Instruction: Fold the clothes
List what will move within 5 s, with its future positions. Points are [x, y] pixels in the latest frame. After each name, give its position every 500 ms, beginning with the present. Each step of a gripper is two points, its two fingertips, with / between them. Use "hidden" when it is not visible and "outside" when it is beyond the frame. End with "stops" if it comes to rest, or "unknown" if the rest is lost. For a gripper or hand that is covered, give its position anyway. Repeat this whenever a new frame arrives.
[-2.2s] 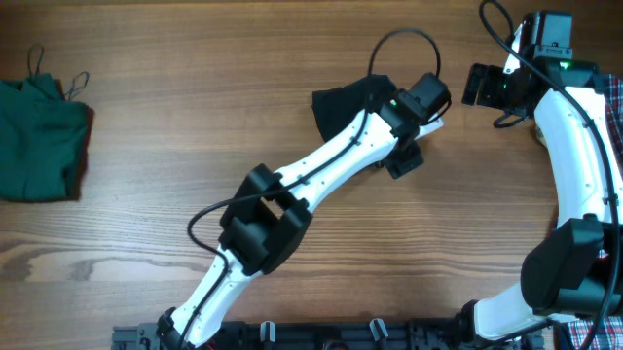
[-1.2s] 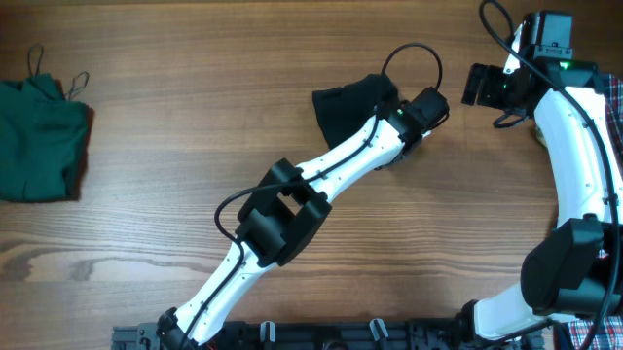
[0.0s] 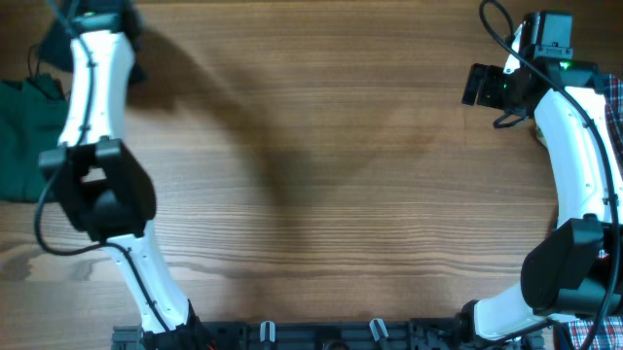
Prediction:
folded black garment: [90, 52] hidden hidden [2, 131] [21, 125] [38, 118] [45, 117] [44, 118] [44, 118] [48, 118] [50, 118]
robot's left gripper: [87, 23]/[88, 23] outside outside outside [24, 95]/[25, 95] [35, 109]/[82, 114] [19, 67]/[20, 67] [35, 120]/[35, 120] [69, 77]/[69, 77] [92, 81]/[92, 81] [40, 131]/[40, 131]

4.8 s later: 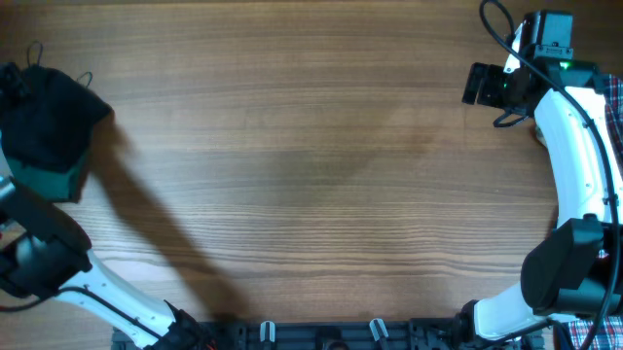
robot's left gripper: [23, 76]/[23, 76] [20, 95]/[20, 95] [225, 4]/outside [260, 9]/outside [260, 9]/outside [260, 10]/outside [260, 10]/outside [260, 10]/outside [260, 10]/outside [195, 99]/[240, 75] [177, 156]/[222, 141]
robot's right gripper: [471, 89]/[522, 100] [471, 89]/[522, 100] [471, 89]/[522, 99] [471, 89]/[522, 99] [493, 59]/[560, 67] [494, 181]/[552, 191] [472, 164]/[523, 168] [452, 175]/[502, 178] stops

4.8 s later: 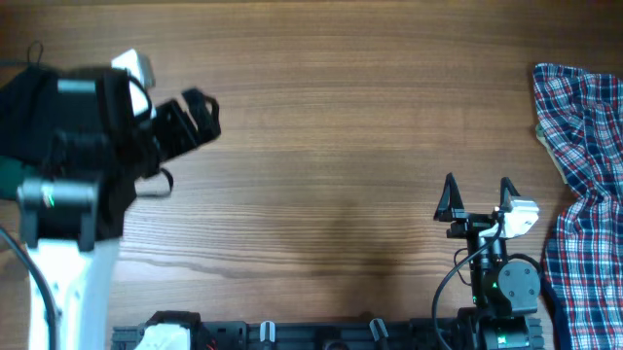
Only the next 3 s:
robot's left gripper: [161, 124]/[212, 103] [185, 173]/[226, 166] [174, 184]/[217, 179] [163, 186]/[212, 184] [151, 188]/[202, 183] stops

